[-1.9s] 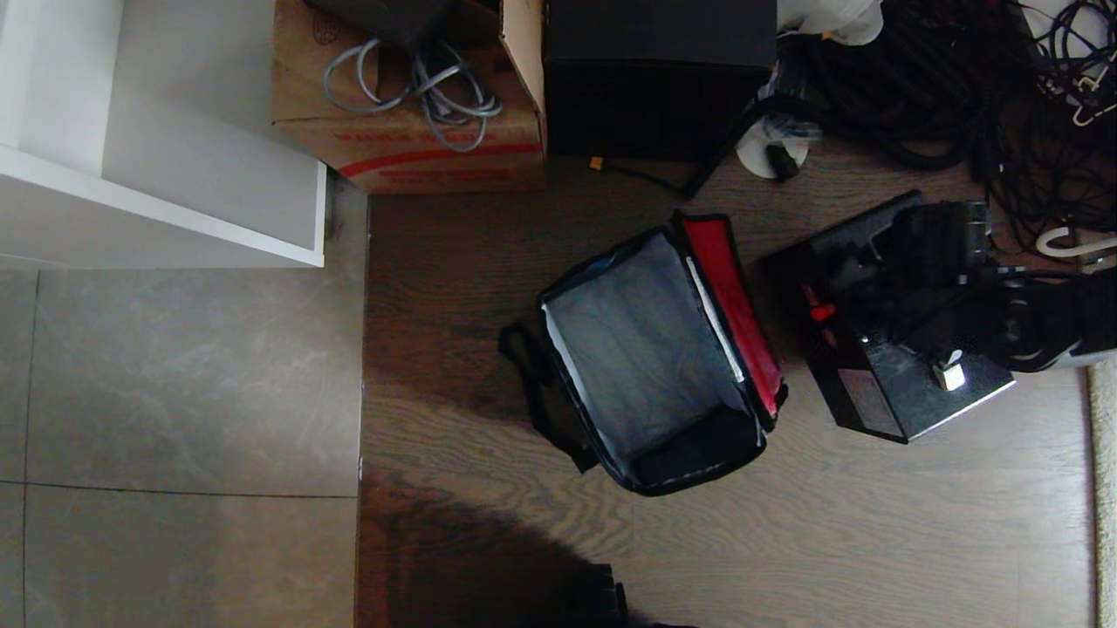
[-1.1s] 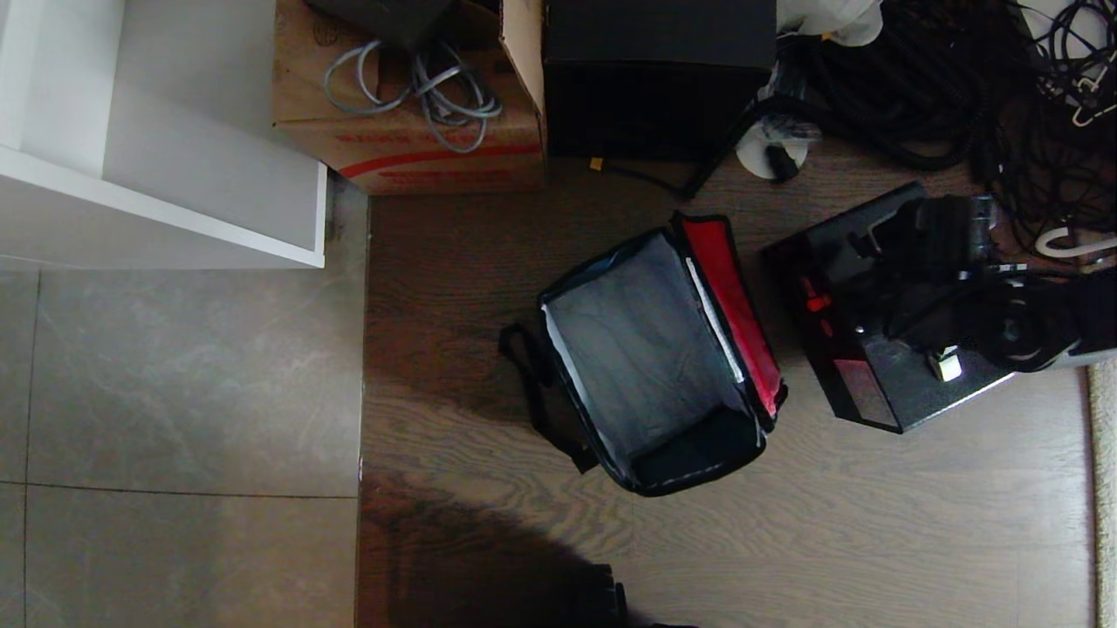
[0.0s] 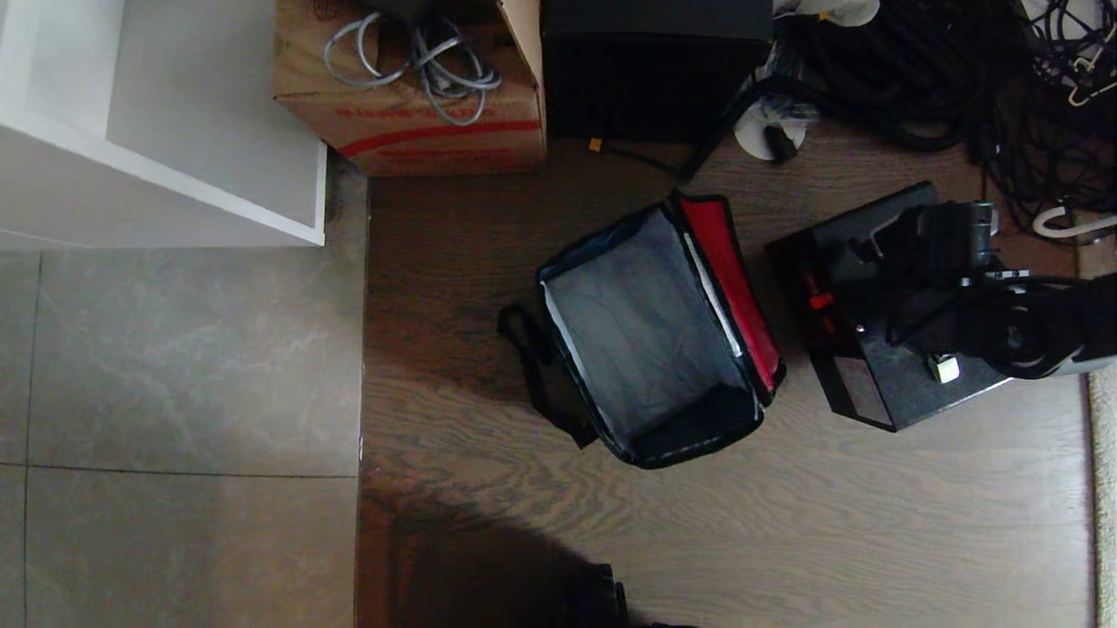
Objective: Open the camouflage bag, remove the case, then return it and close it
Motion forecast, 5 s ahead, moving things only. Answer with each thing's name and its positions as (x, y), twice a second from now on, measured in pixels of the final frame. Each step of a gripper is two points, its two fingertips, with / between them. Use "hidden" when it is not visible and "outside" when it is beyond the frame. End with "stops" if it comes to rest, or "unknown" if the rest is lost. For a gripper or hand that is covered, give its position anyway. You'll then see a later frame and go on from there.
dark bag with red-lined flap: (656, 331) (653, 302) (653, 297) (653, 297) (653, 302) (654, 310) (654, 314) (654, 317) (651, 331) stops
black case with handle: (885, 305) (888, 310) (888, 319) (886, 320) (885, 316) (886, 313) (887, 312) (888, 315) (887, 321) (879, 327) (845, 314)
robot's right gripper: (963, 284)/(975, 279) (963, 285)/(975, 280) (963, 285)/(975, 280) (964, 284)/(976, 279) (964, 284)/(976, 279) (964, 284)/(976, 279) (963, 284)/(975, 279) (963, 284)/(975, 279) (961, 286)/(973, 280) (950, 288)/(962, 283) (906, 272)/(918, 267)

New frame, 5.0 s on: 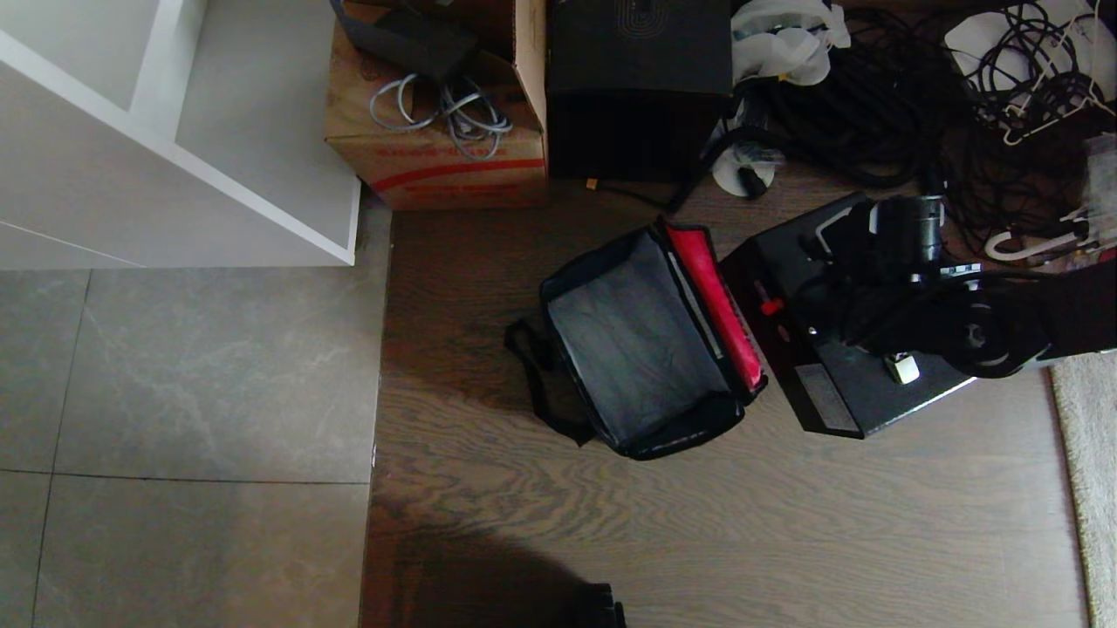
black case with handle: (845, 314) (809, 309) (784, 311) (749, 331) (691, 359) (666, 367) (652, 359) (648, 360) (658, 351) (662, 339) (663, 319)
robot's right gripper: (906, 272)/(918, 267) (874, 255)/(885, 248) (827, 265)/(839, 259) (775, 276)/(787, 270) (730, 298)/(741, 292) (698, 308)/(709, 302) (674, 305)/(684, 299) (670, 308)/(680, 302) (678, 299)/(688, 293) (681, 286)/(692, 281) (686, 269)/(697, 263)

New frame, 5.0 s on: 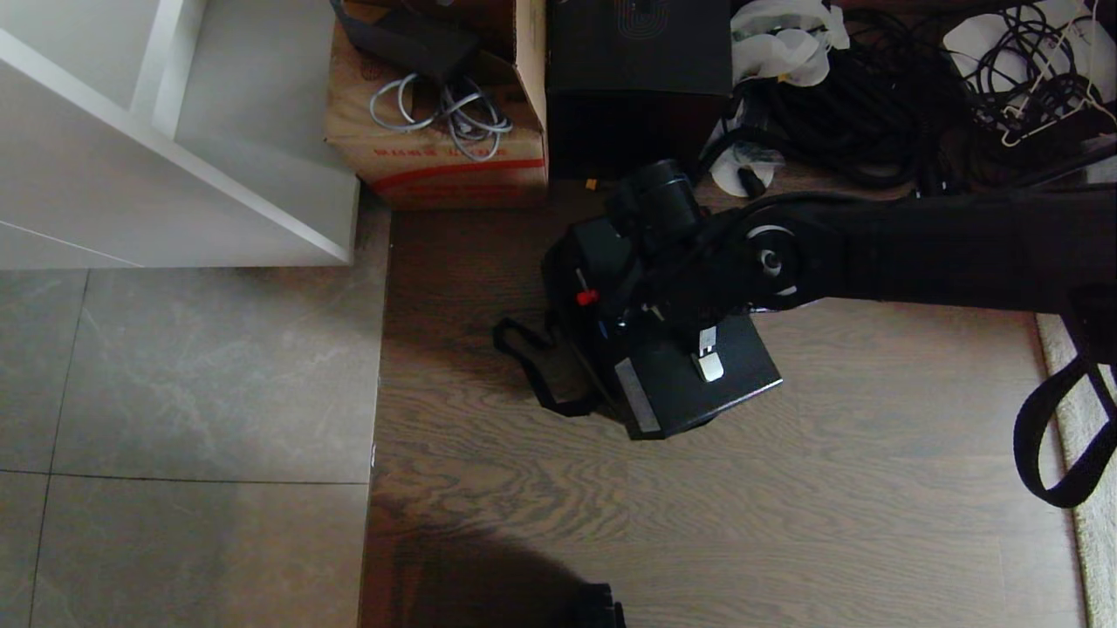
dark bag with red-lined flap: (656, 319) (660, 313) (663, 307) (665, 305) (665, 307) (663, 318) (662, 329) (664, 342) (664, 352) stops
black case with handle: (663, 319) (672, 308) (681, 300) (689, 294) (679, 291) (668, 312) (661, 332) (659, 350) (656, 361) stops
robot's right gripper: (686, 269)/(697, 263) (695, 254)/(706, 248) (703, 248)/(714, 243) (711, 239)/(722, 233) (701, 239)/(712, 234) (686, 265)/(697, 260) (676, 287)/(686, 282) (670, 312)/(679, 307) (660, 340)/(682, 329) (644, 377)/(691, 349) (653, 380)/(713, 343)

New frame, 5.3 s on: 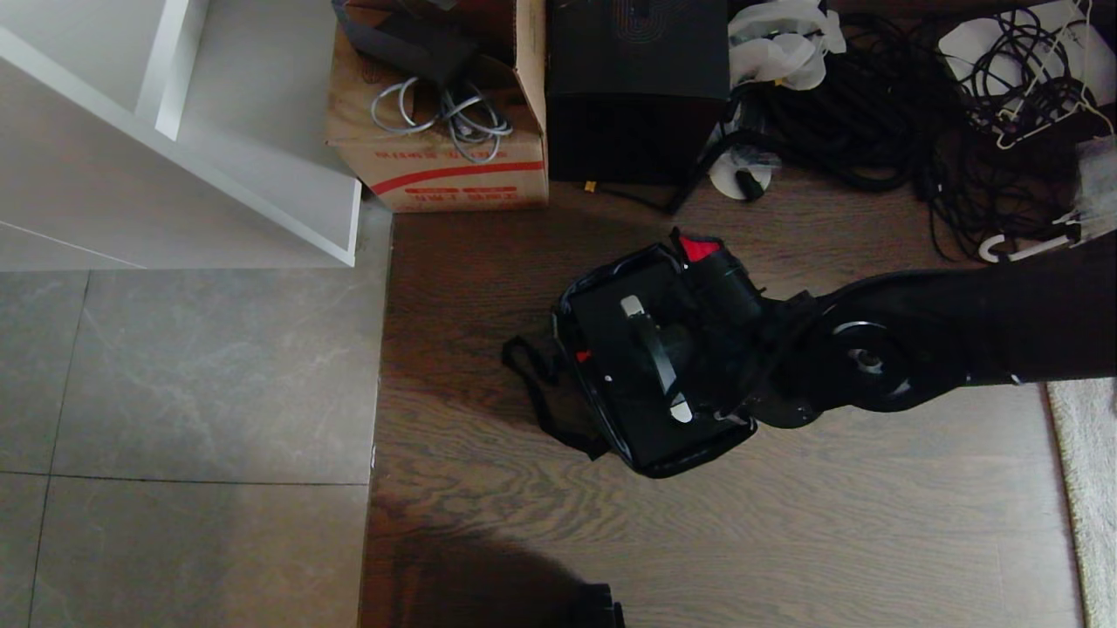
robot's right gripper: (696, 375)/(735, 351) (812, 402)/(814, 401) (978, 485)/(980, 485) outside (1115, 617)/outside (1097, 624)/(1099, 623) outside outside outside stops

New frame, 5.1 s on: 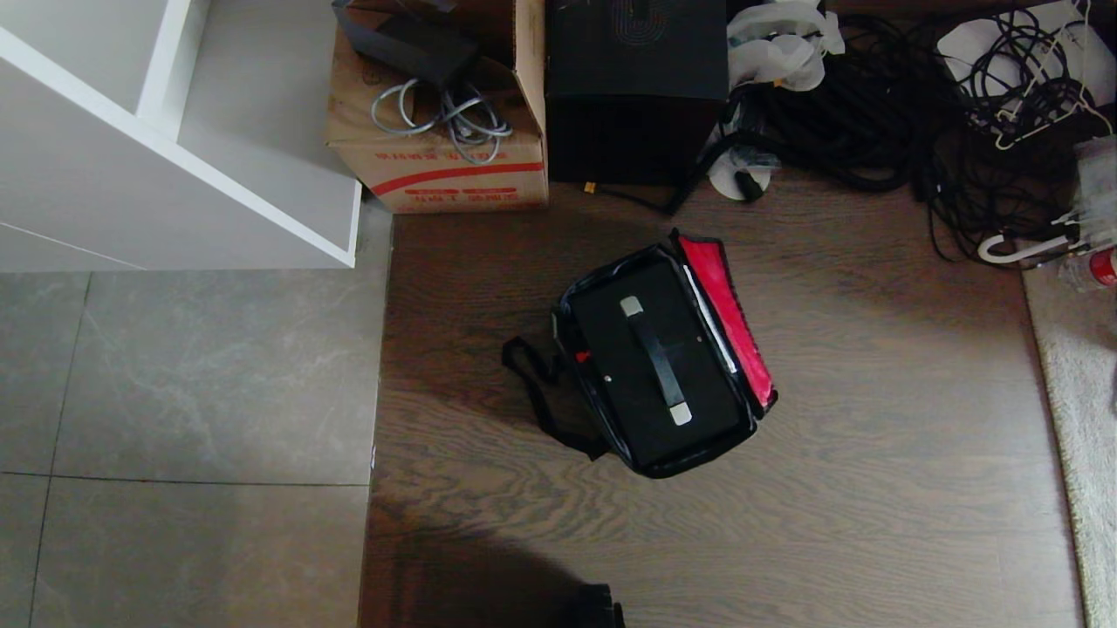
robot's right gripper: outside outside outside outside outside outside outside outside outside (905, 360)/(906, 361) (803, 363)/(804, 365)

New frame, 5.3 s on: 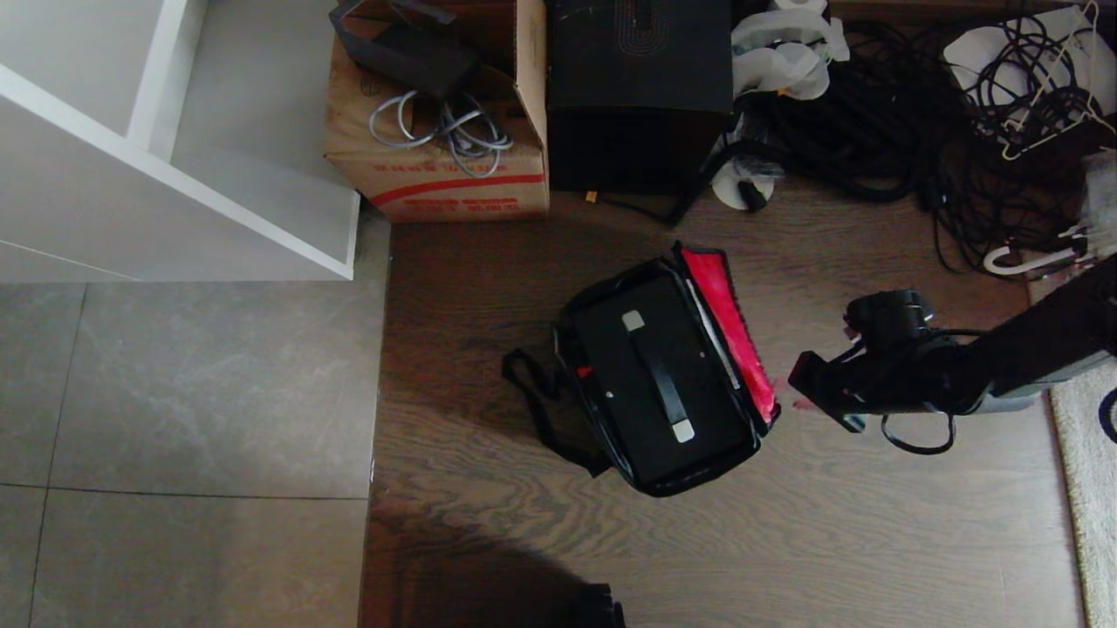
robot's right gripper: (777, 377)/(796, 391) (762, 388)/(797, 425) (766, 394)/(806, 444) (753, 387)/(796, 439) (770, 416)/(834, 452) (793, 454)/(860, 442) (786, 456)/(826, 406) (763, 442)/(800, 392) (761, 434)/(799, 387) (757, 394)/(801, 351) (759, 364)/(809, 323)

